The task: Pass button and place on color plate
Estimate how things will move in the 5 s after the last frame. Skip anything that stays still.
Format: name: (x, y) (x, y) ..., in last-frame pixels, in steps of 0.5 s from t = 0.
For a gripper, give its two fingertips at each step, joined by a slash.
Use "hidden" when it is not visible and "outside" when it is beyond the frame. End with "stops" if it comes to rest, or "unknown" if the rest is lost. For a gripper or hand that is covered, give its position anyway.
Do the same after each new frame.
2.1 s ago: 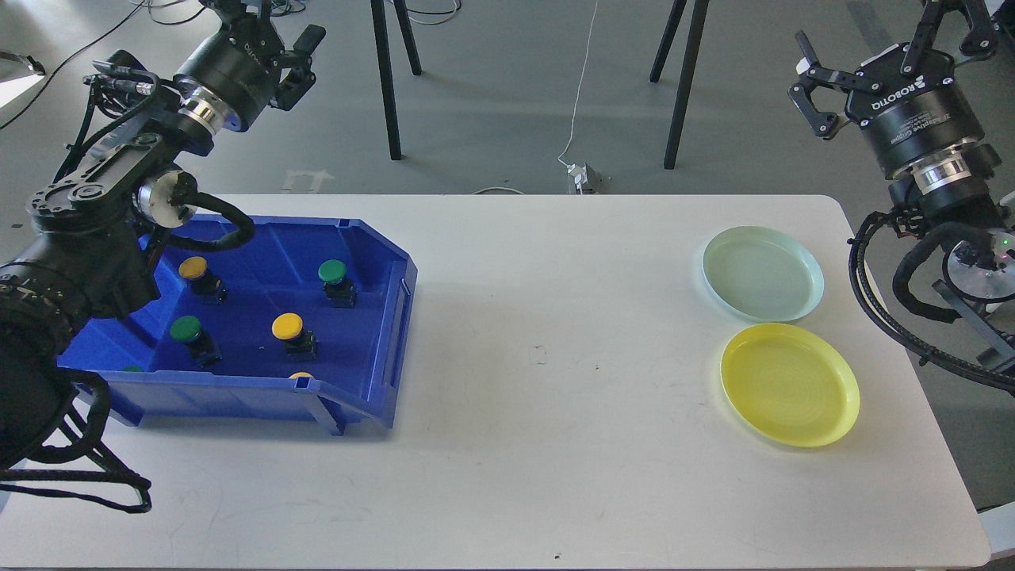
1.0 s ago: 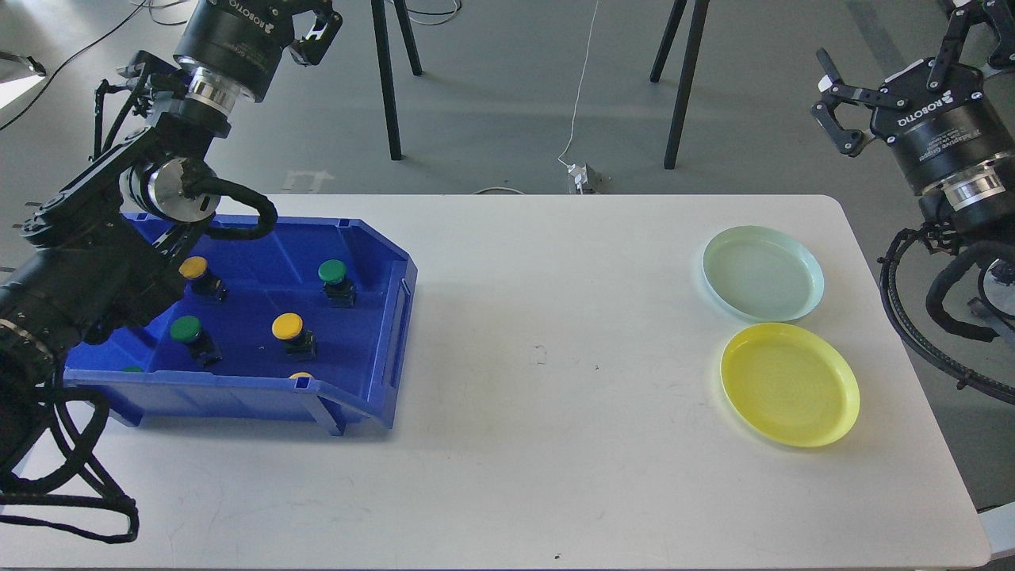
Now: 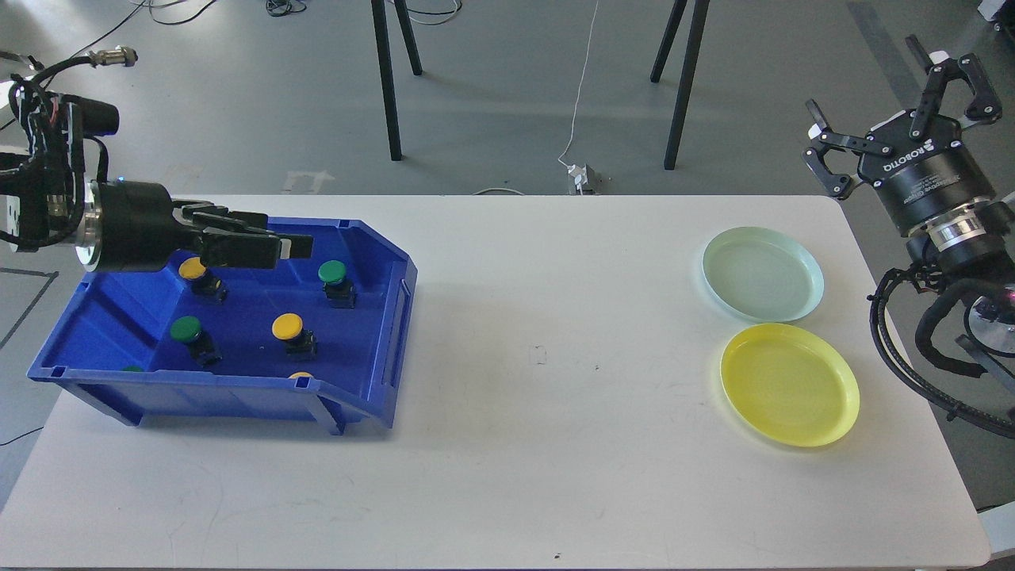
yellow push button: (293, 335) (293, 335) (293, 335) (293, 335) (293, 335) (294, 335) (300, 336) (293, 300) (281, 233) (413, 209) (543, 198)
robot's left gripper: (303, 251)/(259, 233) (315, 290)/(268, 275) (305, 321)/(257, 310) (306, 322)/(258, 313) (312, 336)/(265, 327) (316, 342)/(275, 335) (302, 347)/(293, 345) (296, 317)/(290, 317) (275, 239)/(270, 239) (499, 180)/(498, 186) (531, 206)/(529, 213)
robot's right gripper: (908, 39)/(815, 97) (907, 45)/(815, 102) (906, 51)/(815, 107) (907, 56)/(816, 112) (909, 60)/(818, 116) (906, 70)/(817, 125) (910, 80)/(821, 134) (918, 87)/(828, 139) (944, 82)/(850, 132) (834, 87)/(757, 153) (643, 161)/(599, 233)

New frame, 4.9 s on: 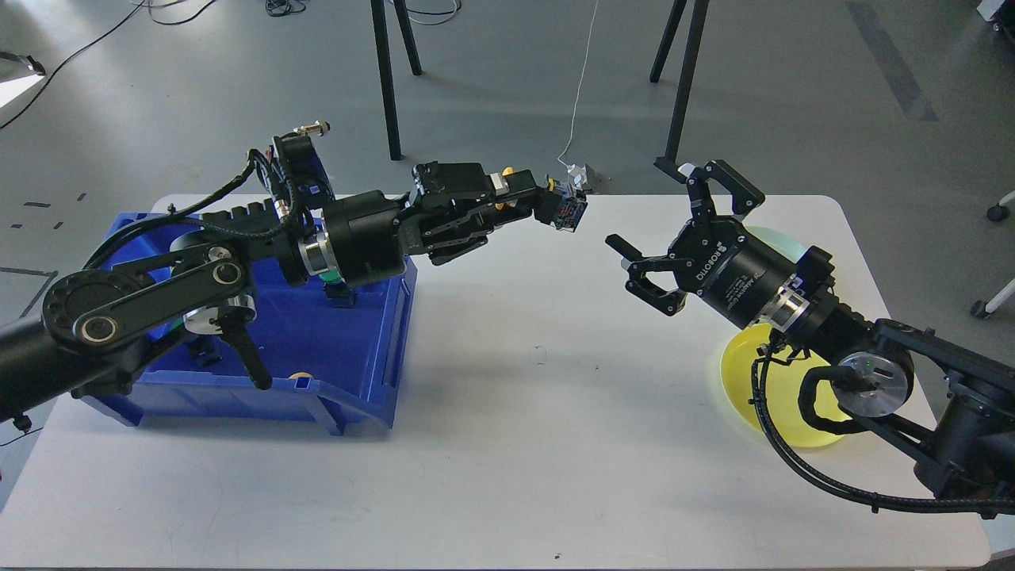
yellow push button: (542, 198) (544, 200) (546, 200) (544, 200) (541, 200) (545, 196) (704, 229) (800, 316) (796, 359) (793, 377) (802, 377)
robot's left gripper: (530, 206)/(529, 213) (531, 208)/(529, 215) (532, 208)/(530, 216) (530, 207)/(529, 215) (530, 206)/(528, 214) (521, 179)/(515, 231) stops
robot's right gripper: (653, 161)/(609, 232) (614, 162)/(569, 239) (600, 160)/(557, 240) (580, 168)/(551, 223) (551, 199)/(551, 199) (559, 192)/(559, 193) (721, 216)/(720, 216) (817, 318)/(817, 319) (815, 357)/(812, 373) (810, 367)/(804, 395) (816, 354)/(799, 398)

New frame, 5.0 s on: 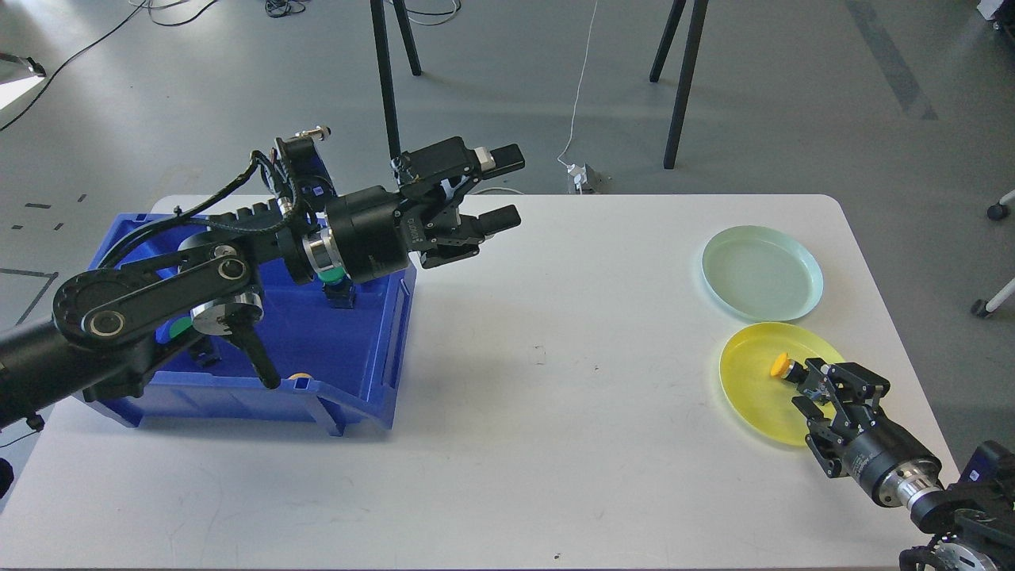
robot's left gripper: (520, 174)/(515, 229) (474, 149)/(474, 208) (343, 195)/(320, 223) (209, 298)/(158, 290) (198, 311)/(143, 304) (206, 326)/(151, 320) (206, 332)/(151, 326) (208, 337)/(155, 330) (213, 335)/(165, 329) (208, 338)/(173, 333) (203, 338)/(185, 336)
robot's right gripper: (816, 351)/(799, 396) (894, 123)/(822, 182) (811, 31)/(738, 104) (802, 70)/(734, 137) (804, 90)/(737, 155) (806, 104)/(740, 167) (807, 109)/(741, 171) (809, 111)/(743, 173) (811, 114)/(744, 176) (813, 115)/(746, 177) (812, 124)/(746, 184)

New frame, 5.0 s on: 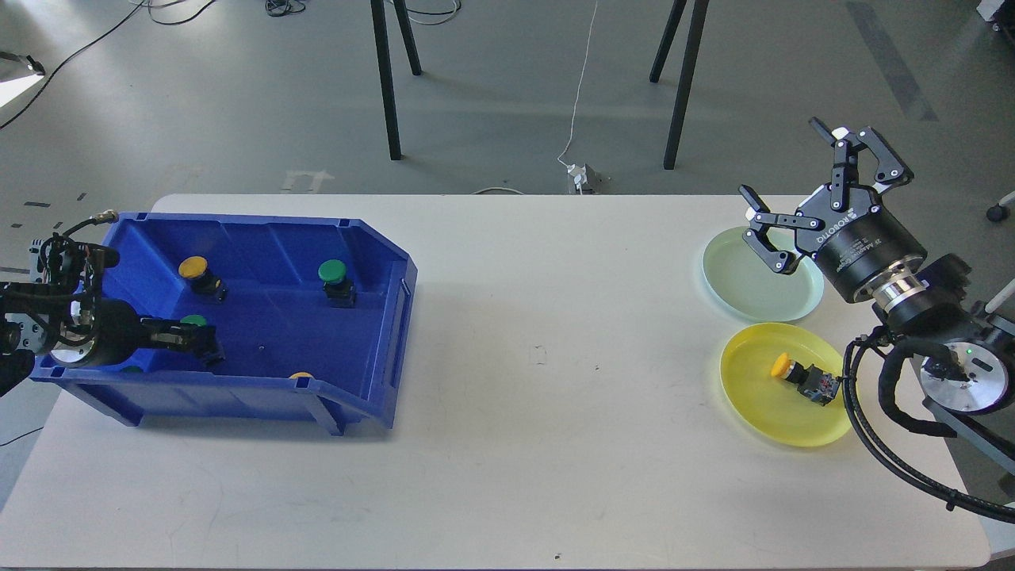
green push button: (201, 339) (211, 317) (252, 211) (441, 141) (482, 202) (481, 205) (477, 202) (476, 201) (476, 201) (474, 201) (470, 208)
robot's left gripper: (203, 339)/(185, 336) (215, 316)/(199, 314) (222, 201)/(207, 200) (424, 126)/(419, 139) (468, 204)/(463, 217) (464, 201)/(459, 214) stops
robot's right gripper: (812, 123)/(746, 184) (816, 126)/(750, 186) (822, 121)/(754, 182) (844, 121)/(775, 184) (702, 169)/(652, 233) (591, 179)/(547, 244) (530, 186)/(488, 251) (513, 181)/(472, 244) (510, 179)/(471, 237) (487, 191)/(467, 222) (473, 205)/(470, 210)

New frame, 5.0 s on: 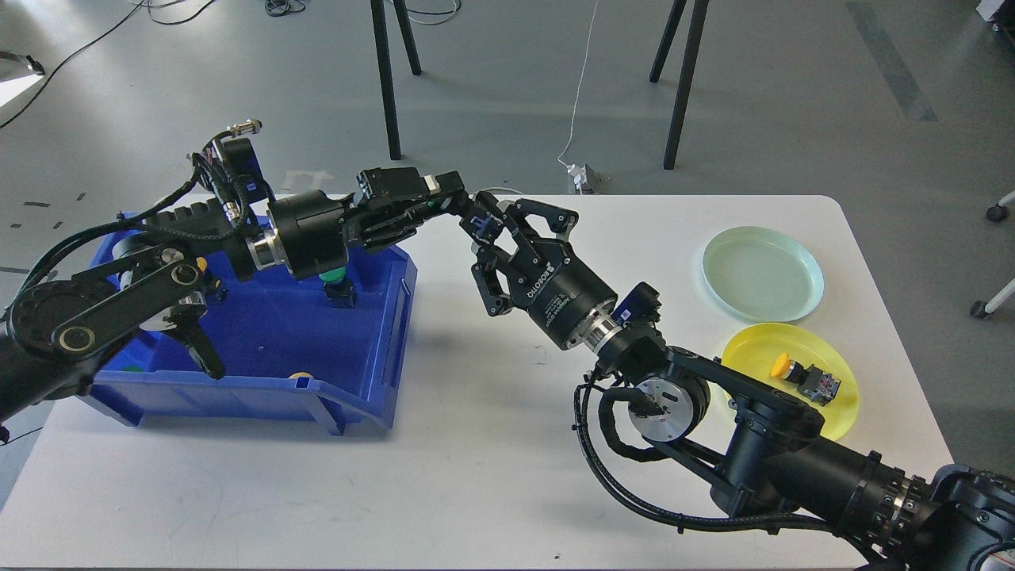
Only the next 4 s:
green push button: (469, 208) (482, 199) (628, 170) (811, 226) (810, 265) (791, 277) (769, 288) (752, 288) (742, 287)
robot's left gripper: (459, 197)/(454, 213) (456, 177)/(448, 216) (453, 174)/(445, 215) (447, 168)/(441, 211) (444, 166)/(439, 210) (444, 166)/(438, 210) (443, 165)/(438, 209) (409, 105)/(415, 160) outside/(300, 63)
robot's right gripper: (473, 205)/(470, 210) (475, 205)/(473, 208) (669, 163)/(667, 165) (831, 226)/(832, 228) (824, 259)/(826, 263) (815, 251)/(825, 272) (808, 239)/(821, 268) (820, 37)/(802, 93) outside/(775, 17)

